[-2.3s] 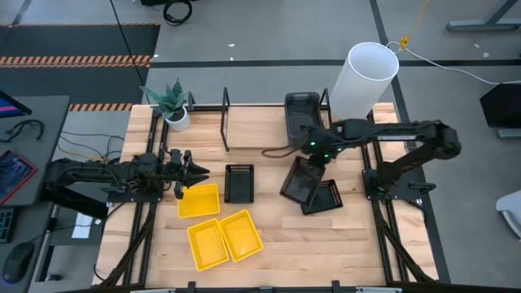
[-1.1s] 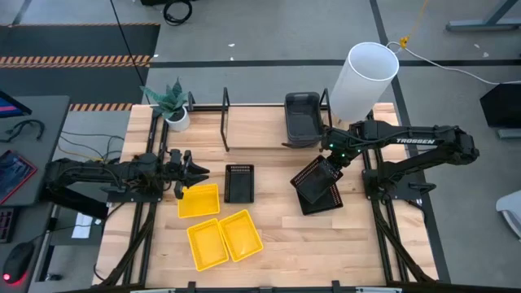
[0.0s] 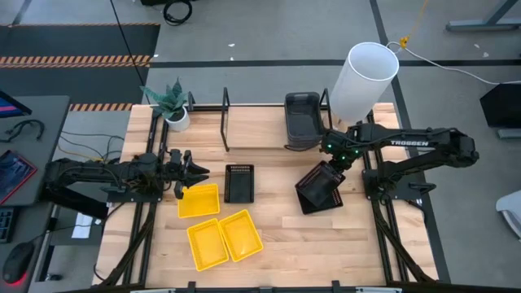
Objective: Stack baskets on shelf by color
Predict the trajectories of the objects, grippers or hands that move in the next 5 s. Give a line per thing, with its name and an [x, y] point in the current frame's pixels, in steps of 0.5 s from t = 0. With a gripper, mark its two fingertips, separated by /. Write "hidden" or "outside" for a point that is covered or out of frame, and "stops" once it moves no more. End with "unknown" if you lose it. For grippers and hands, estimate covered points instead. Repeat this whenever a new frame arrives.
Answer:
black perforated basket: [319, 183] [319, 183] [318, 182] [320, 183] [320, 185] [319, 188] [318, 192] [315, 196] [310, 197] stops
black perforated basket: [320, 197] [320, 197] [320, 197] [320, 197] [320, 197] [320, 197] [319, 197] [315, 197] [310, 198] stops
robot's right gripper: [331, 173]/[331, 173] [330, 174]/[331, 174] [331, 173]/[331, 173] [331, 173]/[331, 173] [336, 177]/[336, 177] [337, 178]/[338, 178] [337, 183]/[338, 183] [330, 188]/[332, 187] [321, 190]/[326, 187] [328, 188]/[336, 184] [334, 185]/[342, 181]

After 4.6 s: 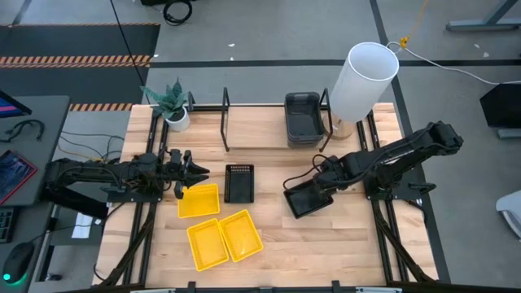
black perforated basket: [309, 198] [309, 198] [295, 200] [283, 202] stops
black perforated basket: [309, 199] [309, 199] [295, 201] [283, 203] stops
robot's right gripper: [330, 187]/[338, 183] [336, 186]/[344, 182] [296, 183]/[302, 179] [271, 166]/[275, 160] [264, 171]/[266, 165] [258, 165]/[260, 159] [256, 167]/[257, 162] [254, 166]/[256, 160] [265, 192]/[267, 186] [265, 189]/[268, 182] [248, 193]/[251, 186]

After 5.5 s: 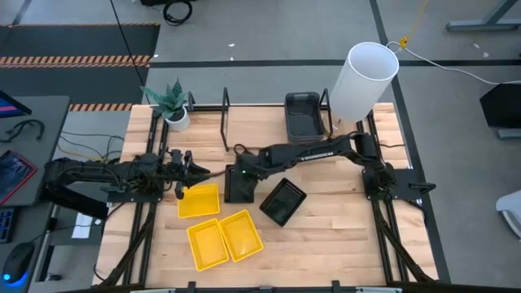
black perforated basket: [239, 184] [239, 184] [242, 183] [247, 181] [253, 177] [260, 172] [276, 175] [290, 188] [289, 196] [282, 203] [281, 204]
robot's right gripper: [247, 180]/[252, 173] [248, 178]/[256, 170] [250, 180]/[256, 174] [251, 171]/[253, 169] [249, 164]/[249, 164] [251, 154]/[251, 154] [264, 163]/[264, 162] [272, 182]/[272, 181] [272, 197]/[272, 197] [272, 205]/[267, 201] [265, 209]/[263, 202]

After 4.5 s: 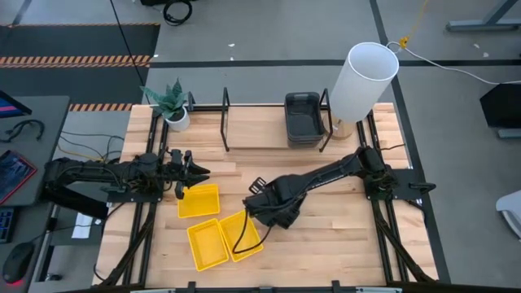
black perforated basket: [283, 202] [282, 203] [281, 203] [280, 201] [278, 198] [276, 195] [268, 161] [268, 133] [272, 126] stops
black perforated basket: [283, 203] [282, 204] [281, 203] [280, 202] [278, 199] [276, 196] [268, 162] [268, 134] [272, 127] stops
black perforated basket: [282, 203] [281, 204] [281, 202] [280, 200] [278, 197] [276, 194] [268, 160] [268, 133] [272, 125] stops
robot's right gripper: [272, 205]/[267, 201] [265, 209]/[263, 202] [268, 217]/[271, 207] [271, 224]/[276, 213] [276, 224]/[279, 215] [280, 219]/[281, 218] [266, 183]/[266, 182] [268, 151]/[268, 149] [273, 145]/[274, 141] [270, 147]/[272, 137] [267, 151]/[271, 136]

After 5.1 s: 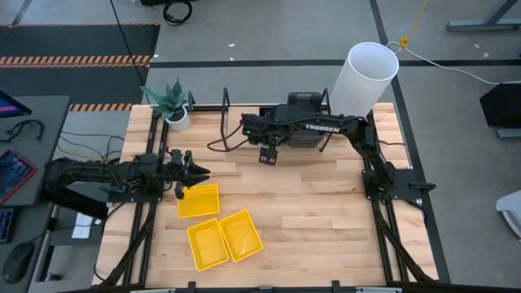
robot's right gripper: [267, 153]/[271, 138] [257, 171]/[263, 156] [252, 203]/[257, 187] [260, 195]/[263, 178] [255, 193]/[257, 178] [238, 211]/[238, 196] [229, 207]/[229, 192] [216, 175]/[223, 162] [217, 184]/[223, 172] [202, 182]/[207, 169] [217, 180]/[221, 168]

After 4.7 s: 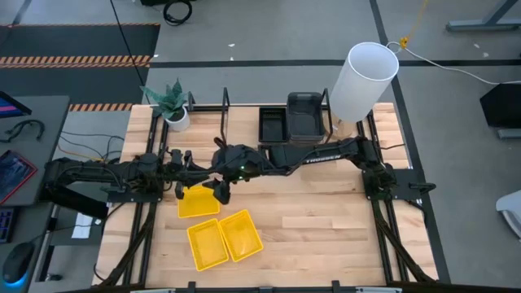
robot's right gripper: [202, 183]/[207, 170] [220, 182]/[222, 169] [220, 178]/[222, 165] [233, 200]/[233, 188] [243, 219]/[244, 204] [243, 221]/[243, 206] [230, 217]/[230, 204] [215, 222]/[216, 209] [221, 226]/[221, 213] [206, 251]/[204, 238] [217, 237]/[216, 225]

